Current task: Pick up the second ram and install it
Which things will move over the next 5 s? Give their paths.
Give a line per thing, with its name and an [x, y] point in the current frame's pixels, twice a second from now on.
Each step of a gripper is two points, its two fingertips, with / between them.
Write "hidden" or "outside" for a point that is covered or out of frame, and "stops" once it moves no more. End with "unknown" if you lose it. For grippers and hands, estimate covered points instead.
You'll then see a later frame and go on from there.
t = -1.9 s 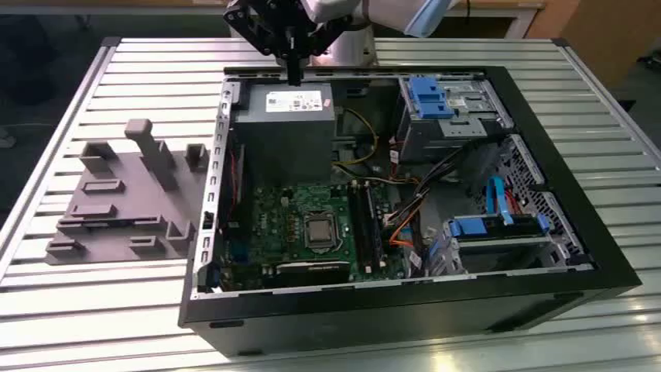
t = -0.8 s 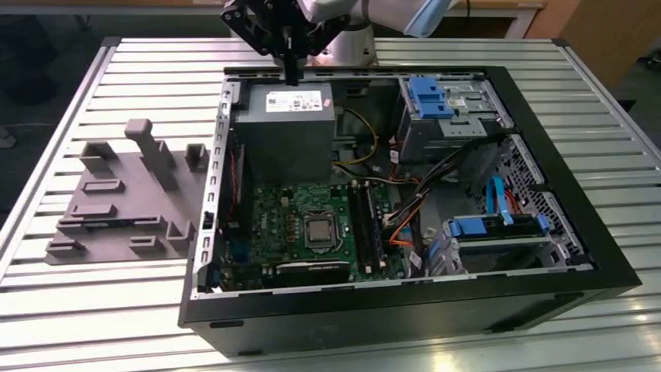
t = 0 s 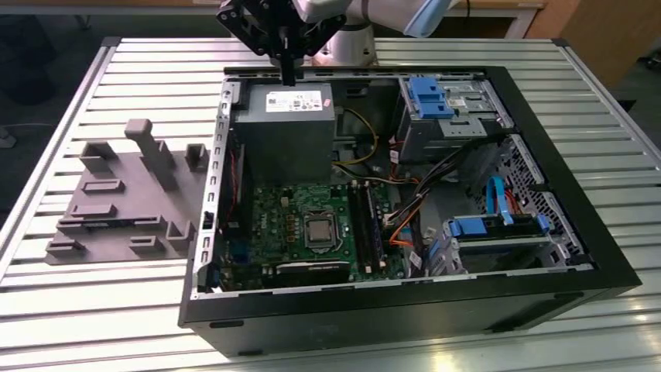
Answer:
gripper: [291, 87]/[291, 87] [290, 87]/[290, 87] [287, 87]/[286, 87] [283, 87]/[283, 87] [281, 87]/[280, 87] [278, 87]/[277, 87] [275, 87]/[275, 87] [272, 87]/[272, 87] [270, 87]/[269, 87] [266, 87]/[266, 87] [264, 87]/[263, 87]

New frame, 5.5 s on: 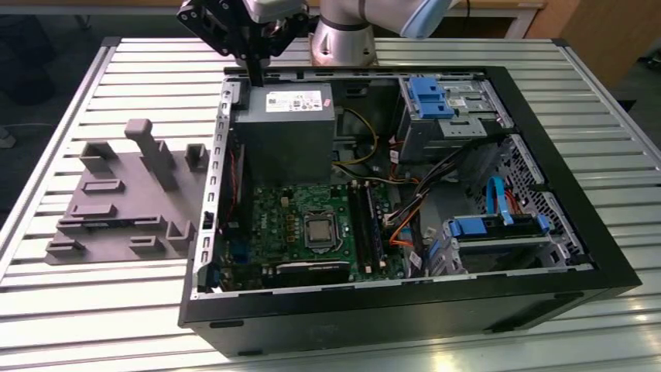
gripper: [261, 87]/[260, 87] [258, 87]/[257, 87] [255, 88]/[254, 88] [252, 88]/[251, 88] [248, 88]/[247, 88] [243, 88]/[243, 88] [238, 88]/[237, 88] [233, 88]/[233, 88] [228, 88]/[228, 88] [223, 88]/[222, 88] [217, 88]/[217, 88]

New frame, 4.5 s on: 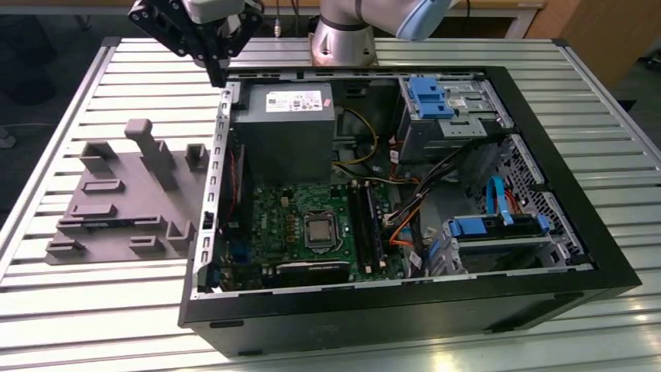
gripper: [223, 88]/[222, 88] [217, 88]/[217, 88] [212, 89]/[211, 89] [206, 89]/[206, 89] [200, 89]/[200, 89] [195, 89]/[194, 89] [189, 89]/[188, 89] [183, 89]/[182, 89] [177, 89]/[177, 89] [171, 90]/[171, 90] [166, 90]/[165, 90]

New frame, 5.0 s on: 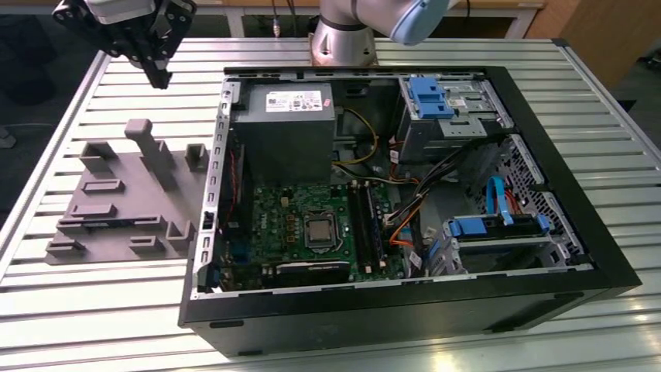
gripper: [166, 90]/[165, 90] [160, 90]/[159, 90] [154, 90]/[154, 90] [151, 90]/[150, 90] [151, 90]/[150, 90] [150, 90]/[150, 90] [145, 90]/[145, 90] [137, 90]/[136, 90] [132, 95]/[132, 95] [127, 102]/[126, 102] [122, 104]/[121, 104]

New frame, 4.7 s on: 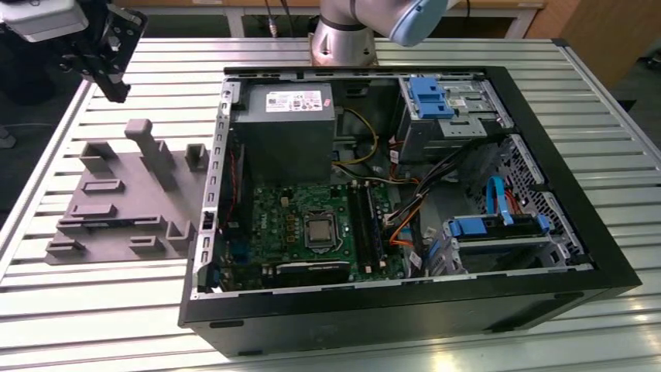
gripper: [124, 103]/[123, 103] [121, 104]/[121, 104] [121, 104]/[121, 104] [119, 104]/[118, 104] [107, 105]/[107, 105] [97, 105]/[97, 105] [96, 105]/[95, 105] [95, 106]/[95, 106] [95, 106]/[94, 106] [92, 110]/[91, 110] [83, 115]/[82, 115]

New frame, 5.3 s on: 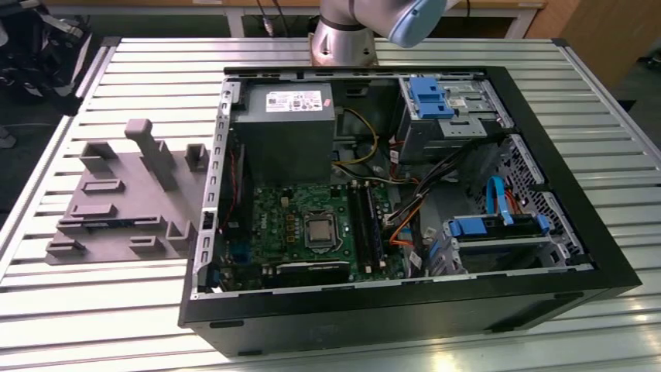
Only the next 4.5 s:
gripper: [76, 117]/[76, 117] [64, 118]/[63, 118] [60, 118]/[59, 118] [60, 118]/[59, 118] [54, 119]/[53, 119] [45, 121]/[44, 121] stops

